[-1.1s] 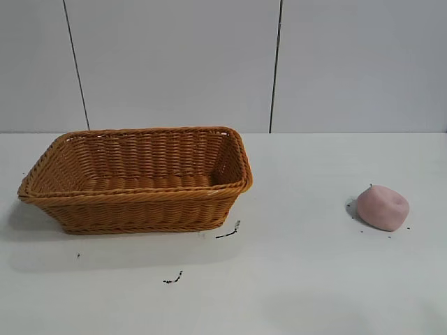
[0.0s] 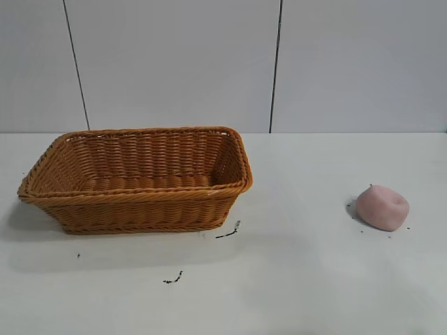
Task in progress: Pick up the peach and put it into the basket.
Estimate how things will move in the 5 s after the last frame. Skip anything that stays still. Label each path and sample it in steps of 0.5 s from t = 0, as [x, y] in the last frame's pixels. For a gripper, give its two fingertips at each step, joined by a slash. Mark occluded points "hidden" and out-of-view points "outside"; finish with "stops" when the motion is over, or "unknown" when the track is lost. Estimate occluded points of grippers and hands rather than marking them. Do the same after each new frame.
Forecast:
pink peach: [383, 208] [383, 208] [383, 208] [383, 208] [383, 208] [397, 181] [317, 126] [233, 69] [172, 126] [159, 172] [152, 181]
black robot gripper: outside outside [376, 150]/[444, 148] [356, 198]/[419, 195] [357, 211]/[409, 208] [387, 185]/[404, 173] [308, 130]/[324, 118] [225, 73]/[241, 61] [166, 130]/[180, 118] [134, 155]/[180, 141] [127, 102]/[189, 94]

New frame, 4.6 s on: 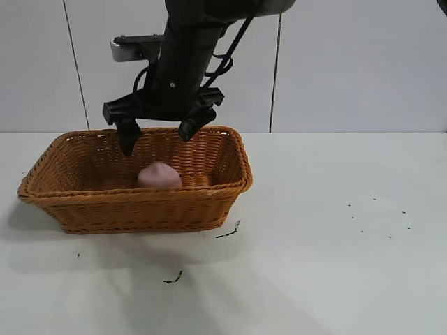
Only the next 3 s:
pink peach: [159, 181] [149, 181] stops
black robot gripper: [127, 156]/[184, 141] [130, 83]/[194, 78] [227, 71]/[289, 69] [324, 60]/[385, 61] [393, 19]/[446, 21] outside outside

